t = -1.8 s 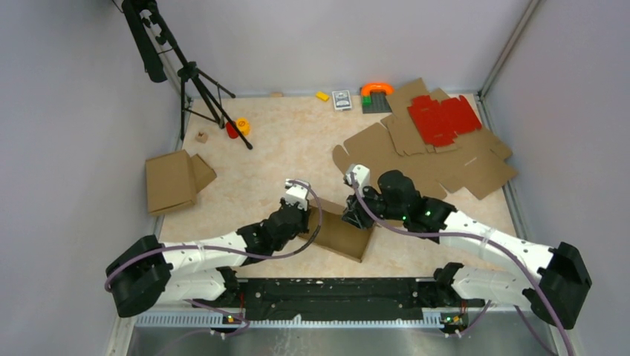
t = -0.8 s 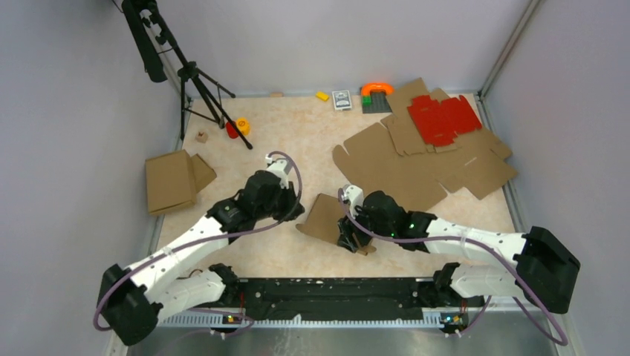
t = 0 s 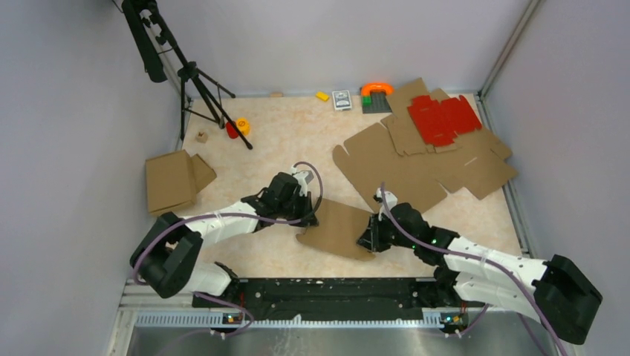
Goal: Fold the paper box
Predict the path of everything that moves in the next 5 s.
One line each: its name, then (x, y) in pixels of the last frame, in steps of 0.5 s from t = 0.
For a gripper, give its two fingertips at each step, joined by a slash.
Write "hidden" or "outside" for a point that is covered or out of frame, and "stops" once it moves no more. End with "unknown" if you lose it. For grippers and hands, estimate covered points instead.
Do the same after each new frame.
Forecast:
robot's left gripper: (318, 223)/(318, 223) (318, 219)/(320, 219) (309, 212)/(317, 213) (310, 220)/(317, 220) (311, 221)/(318, 221) (311, 222)/(317, 222) (310, 221)/(317, 222) (309, 222)/(315, 222) (301, 212)/(312, 213) (300, 222)/(308, 223) (310, 222)/(311, 222)
robot's right gripper: (357, 241)/(359, 240) (356, 227)/(365, 226) (366, 227)/(381, 232) (359, 238)/(369, 243) (360, 242)/(366, 247) (365, 238)/(369, 241) (370, 231)/(370, 231) (369, 239)/(369, 239) (368, 224)/(380, 227) (366, 239)/(375, 241) (367, 240)/(369, 241)

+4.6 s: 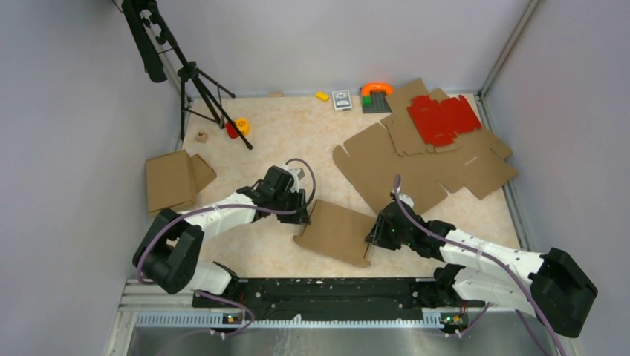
brown paper box: (337, 232) (336, 231) (336, 230) (337, 229) (337, 230) (339, 230) (339, 229) (338, 224) (338, 219) (338, 214) (337, 211)
robot's left gripper: (304, 222)/(310, 222) (310, 222)/(311, 222) (309, 219)/(310, 219) (311, 217)/(313, 217) (303, 219)/(310, 220) (298, 220)/(305, 221) (300, 235)/(300, 235) (312, 254)/(312, 254) (316, 253)/(316, 253) (323, 244)/(323, 244) (323, 243)/(323, 243)
robot's right gripper: (366, 239)/(372, 240) (367, 240)/(369, 240) (362, 238)/(371, 238) (358, 238)/(377, 233) (354, 241)/(371, 232) (342, 234)/(354, 224) (341, 208)/(341, 208) (340, 201)/(340, 201) (337, 194)/(337, 194) stops

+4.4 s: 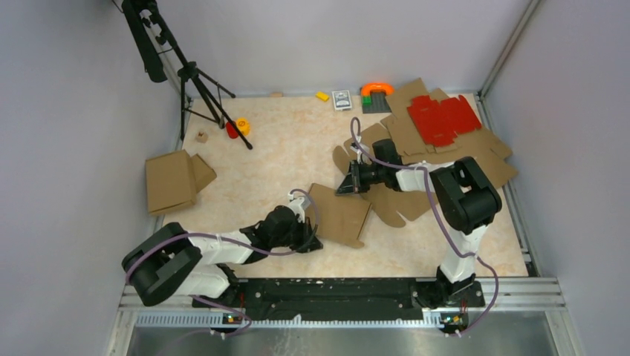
brown paper box: (338, 214) (337, 211) (336, 208) (337, 205) (339, 199) (341, 203) stops
robot's left gripper: (323, 245)/(323, 245) (323, 243)/(323, 243) (323, 243)/(323, 243) (322, 238)/(322, 238) (332, 207)/(332, 207) (336, 207)/(336, 207) (336, 211)/(336, 211) (336, 209)/(336, 209) (336, 207)/(336, 207) stops
robot's right gripper: (336, 193)/(337, 193) (338, 192)/(338, 192) (340, 190)/(340, 190) (340, 189)/(340, 189) (340, 192)/(340, 192) (334, 197)/(334, 197) (337, 200)/(338, 200) (347, 184)/(350, 183) (344, 190)/(352, 188) (339, 209)/(352, 200) (348, 214)/(355, 207)

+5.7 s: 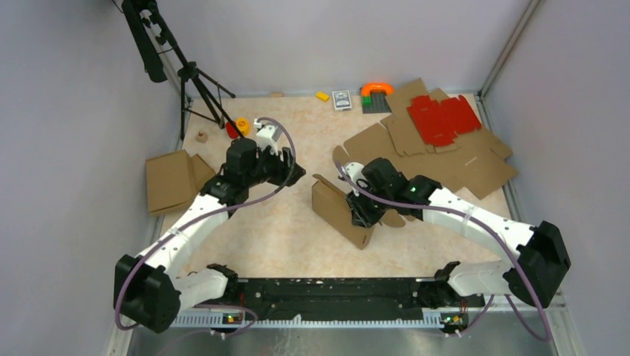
robot's left gripper: (292, 167)/(305, 171) (311, 182)/(318, 187) (316, 184)/(317, 185) (315, 186)/(316, 187) (316, 185)/(316, 185) (317, 186)/(317, 186) (318, 188)/(318, 188) (317, 193)/(317, 193) stops
robot's right gripper: (353, 222)/(358, 216) (354, 229)/(359, 223) (355, 229)/(359, 223) (355, 228)/(360, 222) (355, 226)/(360, 220) (356, 225)/(361, 219) (357, 223)/(362, 217) (355, 214)/(367, 201) (345, 214)/(358, 197) (336, 211)/(342, 202) (336, 210)/(340, 203)

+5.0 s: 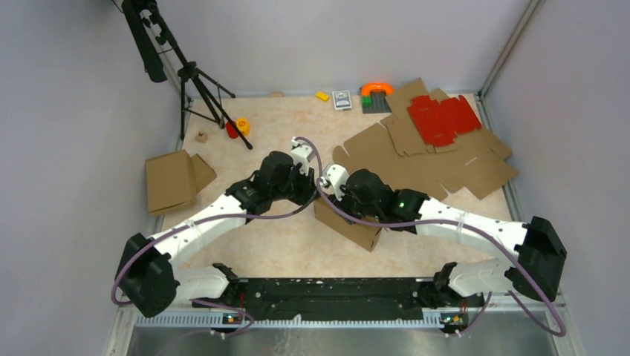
robot's right gripper: (336, 210)/(340, 203) (336, 210)/(340, 204) (335, 210)/(339, 204) (335, 211)/(341, 203) (339, 212)/(347, 202) (338, 203)/(340, 200) (335, 205)/(335, 204) (332, 201)/(337, 196) (328, 185)/(332, 183) (328, 188)/(328, 188) (328, 190)/(328, 190)

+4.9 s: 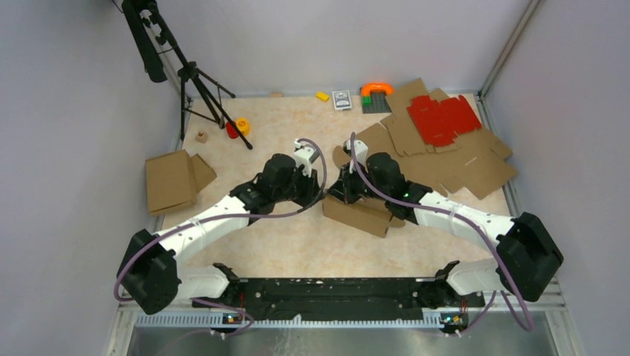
brown paper box: (357, 212) (357, 213) (357, 213) (357, 213) (354, 219) (347, 245) (345, 252) (345, 252) (345, 252) (351, 245) (359, 236)
robot's left gripper: (322, 194)/(324, 195) (312, 193)/(315, 194) (323, 189)/(323, 189) (327, 187)/(327, 187) (322, 198)/(322, 198) (318, 202)/(319, 202) (316, 239)/(316, 239) (314, 273)/(314, 273) (311, 269)/(311, 269) (322, 265)/(322, 265) (329, 261)/(329, 261)
robot's right gripper: (328, 190)/(328, 190) (329, 189)/(329, 189) (329, 190)/(329, 190) (329, 190)/(329, 190) (332, 195)/(333, 195) (332, 202)/(343, 196) (345, 207)/(356, 202) (336, 213)/(336, 213) (328, 220)/(329, 220) (325, 216)/(325, 216) (321, 214)/(321, 213)

